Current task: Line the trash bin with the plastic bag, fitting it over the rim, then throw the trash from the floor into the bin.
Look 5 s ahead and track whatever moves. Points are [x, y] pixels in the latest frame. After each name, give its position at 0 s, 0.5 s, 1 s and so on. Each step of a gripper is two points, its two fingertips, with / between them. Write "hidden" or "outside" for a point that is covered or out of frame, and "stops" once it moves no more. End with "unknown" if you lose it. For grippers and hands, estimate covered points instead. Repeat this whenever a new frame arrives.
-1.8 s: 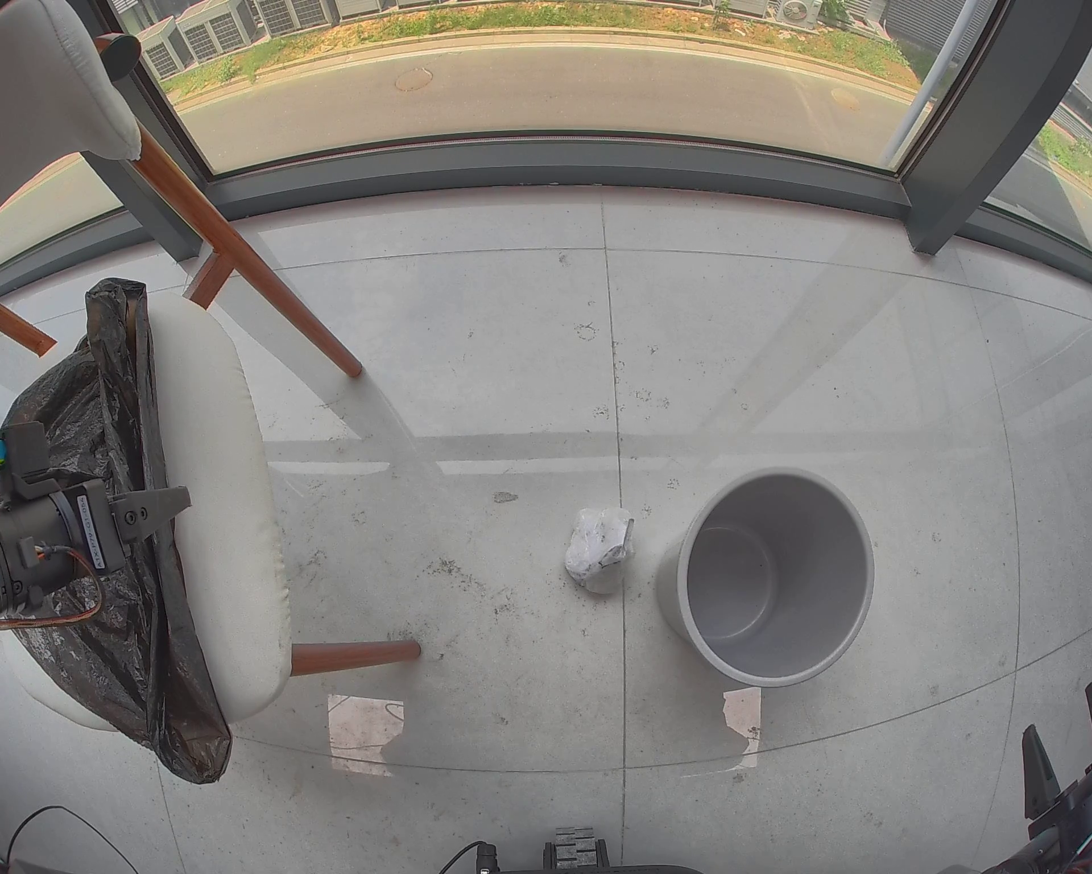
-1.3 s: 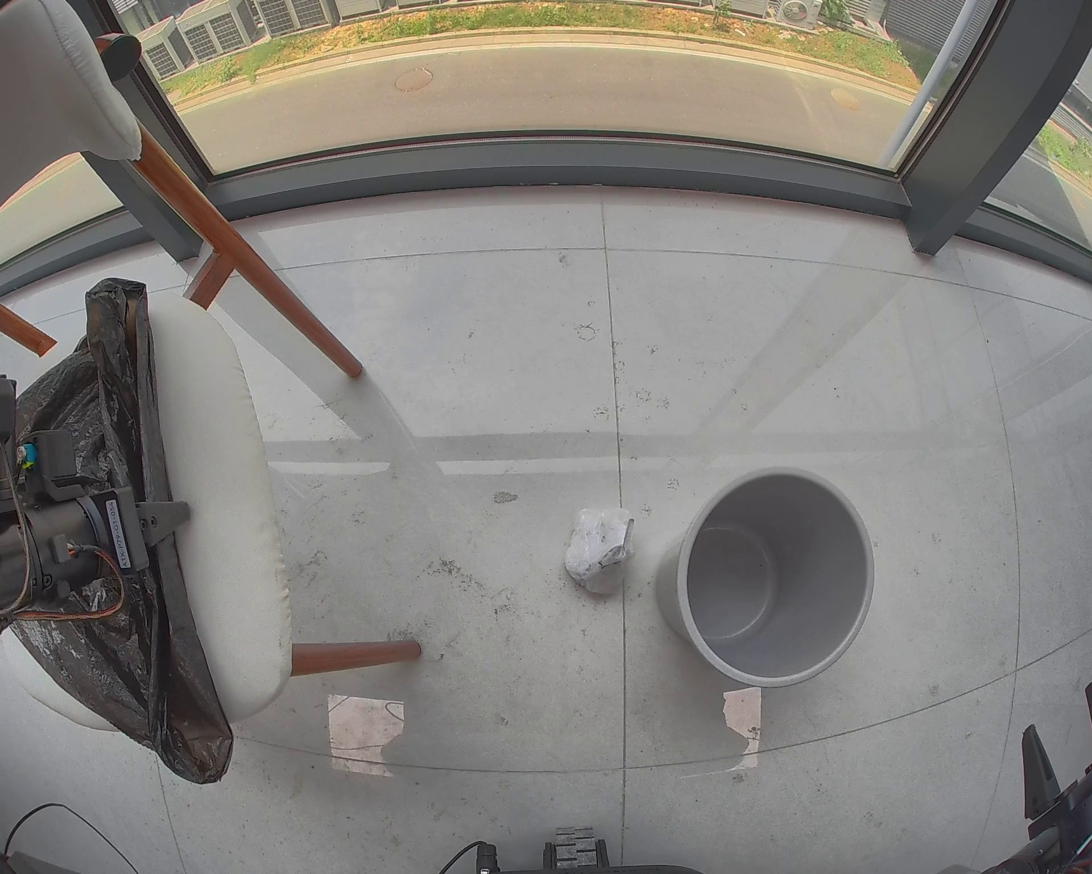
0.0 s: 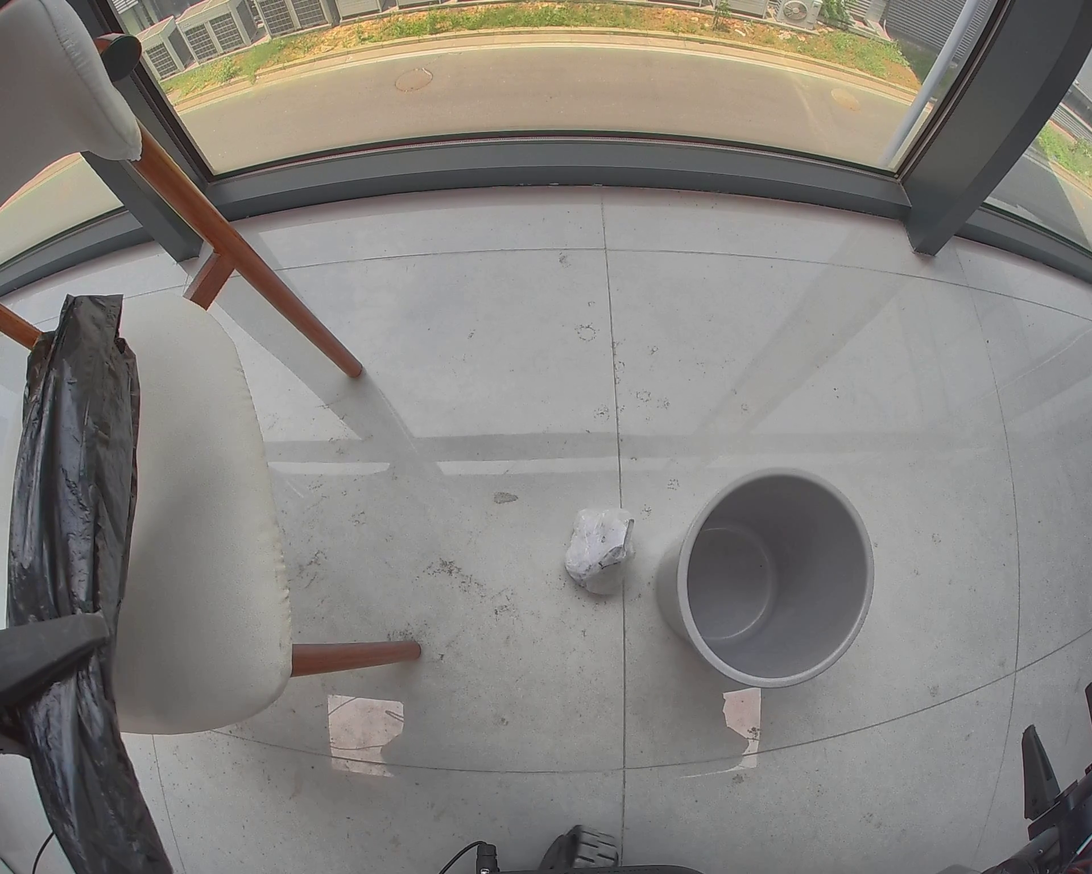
black plastic bag: [75, 597] [139, 561] [204, 525] [259, 521] [362, 546] [386, 567] [406, 586] [431, 580] [464, 538] [495, 550] [495, 560]
crumpled white paper: [599, 550] hidden hidden hidden hidden hidden hidden hidden hidden [387, 560] [387, 560]
robot's left gripper: [106, 629]/[102, 624] [39, 650]/[30, 647] [17, 669]/[5, 667] [138, 601]/[127, 597] [269, 630]/[262, 629] [324, 600]/[321, 600] [413, 623]/[416, 623] [430, 633]/[436, 635] [469, 614]/[473, 620] [467, 649]/[467, 656] [465, 660]/[465, 667]
robot's right gripper: [1030, 728]/[1087, 690] [1029, 728]/[1087, 690] [1030, 727]/[1088, 690] [1030, 727]/[1088, 690] [1030, 727]/[1088, 690] [1030, 727]/[1088, 690] [1030, 728]/[1087, 690] [1028, 729]/[1087, 690] [1028, 729]/[1088, 689] [1058, 687]/outside [1018, 527]/[1041, 551]

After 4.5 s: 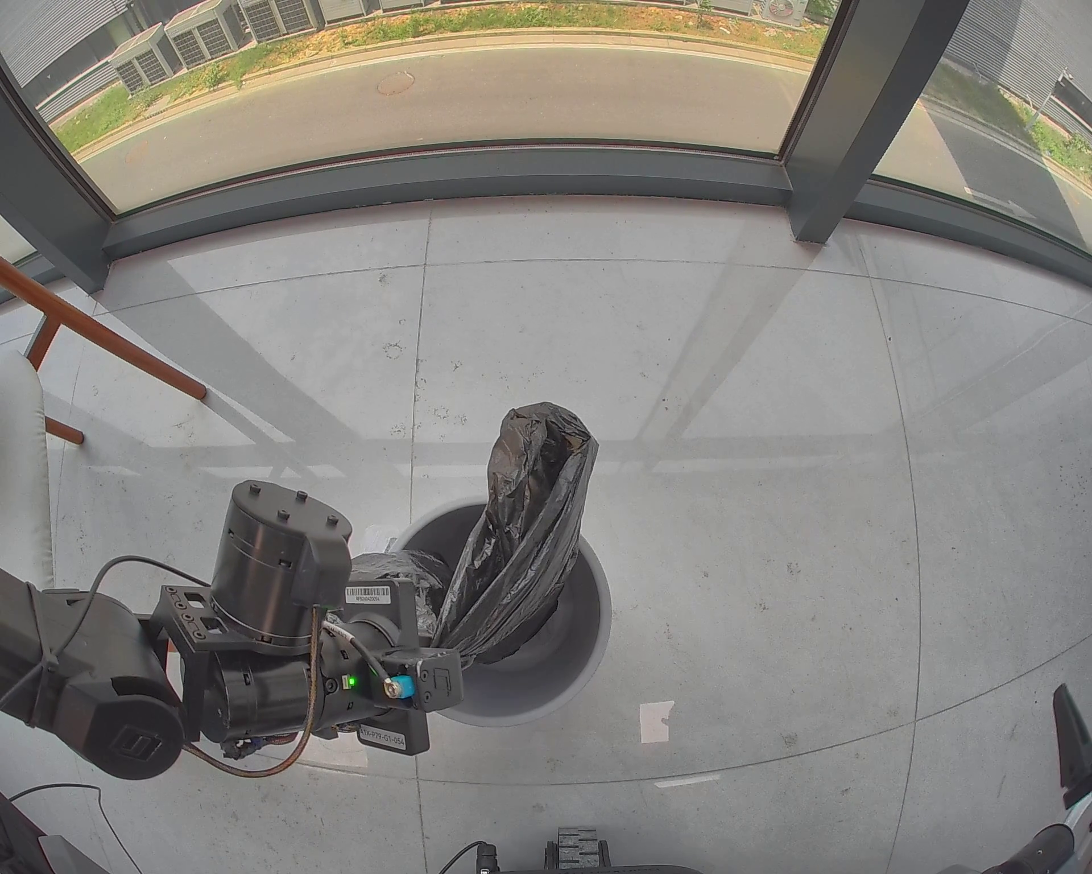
black plastic bag: [495, 550] [495, 560] [497, 563] [495, 563] [497, 564] [510, 575] [527, 585] [531, 587] [534, 588] stops
robot's left gripper: [467, 649]/[467, 656] [465, 660]/[465, 667] [465, 664]/[465, 671] [464, 664]/[464, 671] [472, 664]/[472, 671] [477, 663]/[478, 670] [467, 651]/[469, 658] [463, 655]/[465, 661] [483, 633]/[488, 644] [473, 581]/[543, 670] [493, 566]/[578, 644]
robot's right gripper: [1058, 687]/outside [1018, 527]/[1041, 551] [713, 468]/[800, 512] [580, 489]/[683, 524] [531, 494]/[634, 524] [541, 538]/[643, 560] [566, 564]/[665, 582] [594, 584]/[599, 584] [625, 547]/[629, 548] [641, 557]/[645, 557] [641, 560]/[645, 561]

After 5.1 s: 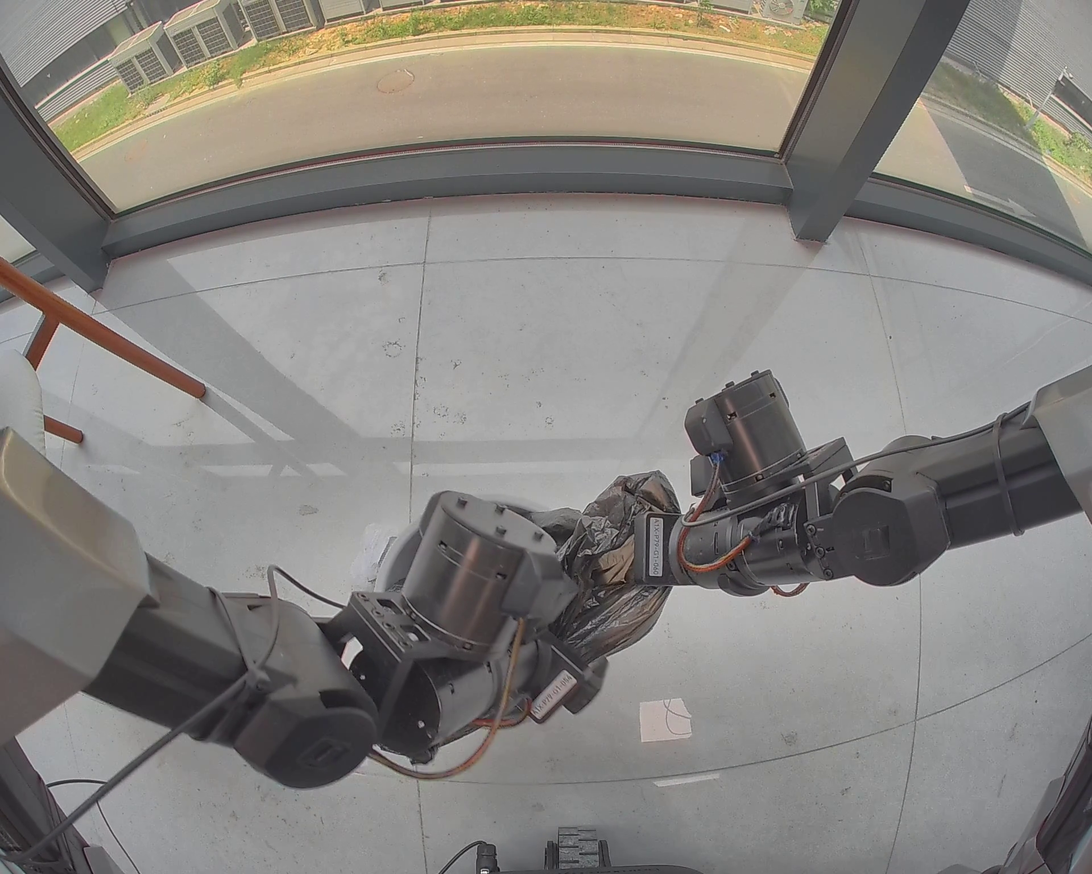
black plastic bag: [539, 594] [539, 597] [534, 607] [528, 613] [523, 608] [524, 601] [527, 615] [527, 619] [526, 589] [510, 582] [486, 587]
robot's left gripper: [511, 583]/[598, 661] [501, 562]/[594, 636] [482, 576]/[570, 645] [422, 578]/[498, 650] [417, 584]/[469, 633] [453, 579]/[457, 582] [460, 589]/[464, 592] [440, 612]/[444, 615] [423, 535]/[428, 537] [401, 525]/[405, 527] [340, 528]/[344, 530]
robot's right gripper: [642, 561]/[646, 561] [642, 560]/[646, 561] [649, 556]/[653, 556] [647, 546]/[652, 546] [645, 547]/[649, 547] [648, 558]/[651, 558] [655, 619]/[659, 618] [652, 626]/[656, 625] [639, 530]/[642, 529] [594, 549]/[667, 532] [644, 549]/[715, 528]

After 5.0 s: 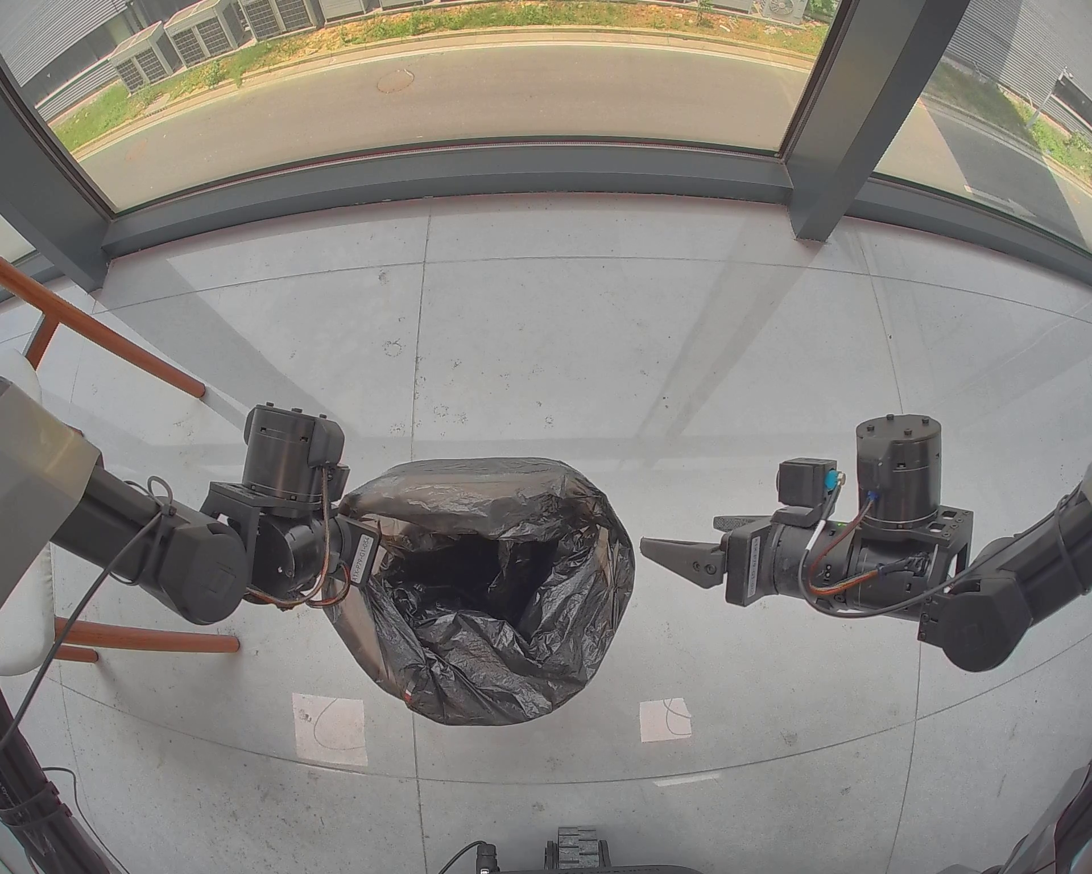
black plastic bag: [486, 587] [496, 585] [502, 587] [503, 591] [503, 591] [520, 590] [563, 593] [586, 597] stops
crumpled white paper: hidden hidden [387, 560] [387, 560] [387, 560] [398, 561] [427, 566] [442, 568] [443, 568] [444, 568] [425, 564]
robot's left gripper: [340, 528]/[344, 530] [358, 493]/[377, 500] [287, 496]/[370, 527] [247, 527]/[328, 558] [250, 554]/[329, 567] [257, 573]/[333, 583] [266, 553]/[343, 560] [337, 573]/[414, 587] [369, 561]/[443, 578] [394, 553]/[463, 574] [434, 560]/[440, 562]
robot's right gripper: [644, 549]/[715, 528] [664, 521]/[735, 502] [672, 516]/[743, 502] [666, 532]/[737, 516] [671, 539]/[742, 524] [679, 548]/[749, 533] [676, 557]/[747, 541] [679, 560]/[749, 544] [681, 555]/[751, 540] [685, 550]/[756, 536] [683, 536]/[754, 523]

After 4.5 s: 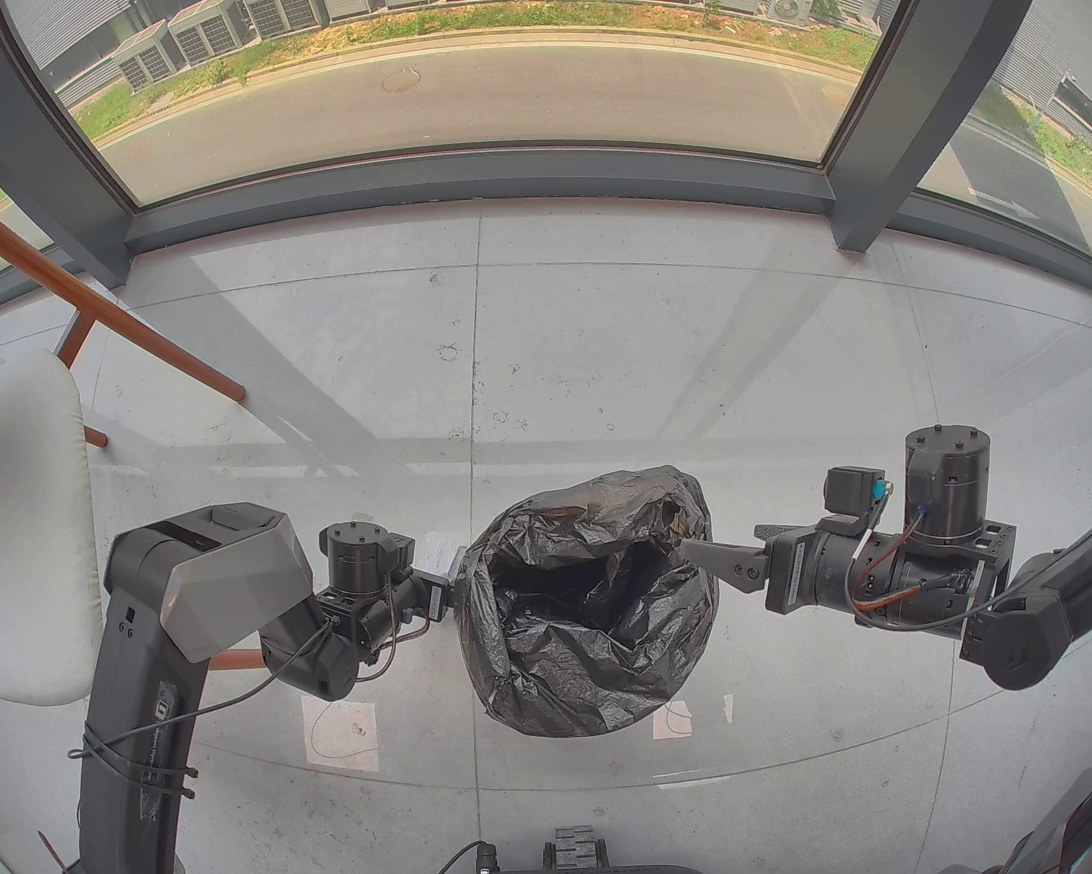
crumpled white paper: [444, 568] [425, 564] [401, 545] [358, 471] [476, 500] [573, 530] [582, 567] [572, 603] stops
robot's left gripper: [394, 553]/[463, 574] [434, 560]/[440, 562] [407, 525]/[412, 526] [357, 448]/[364, 449] [480, 428]/[489, 430] [586, 522]/[594, 525] [555, 530]/[655, 574] [461, 530]/[575, 569] [223, 479]/[319, 483] [63, 566]/[136, 553] [39, 703]/[109, 715]
robot's right gripper: [685, 550]/[756, 536] [683, 536]/[754, 523] [687, 545]/[758, 532] [693, 566]/[763, 550] [703, 563]/[772, 549] [714, 549]/[783, 537] [742, 520]/[807, 514] [807, 529]/[868, 525] [938, 525]/[987, 527] [992, 641]/[1039, 626] [1023, 713]/[1075, 684]

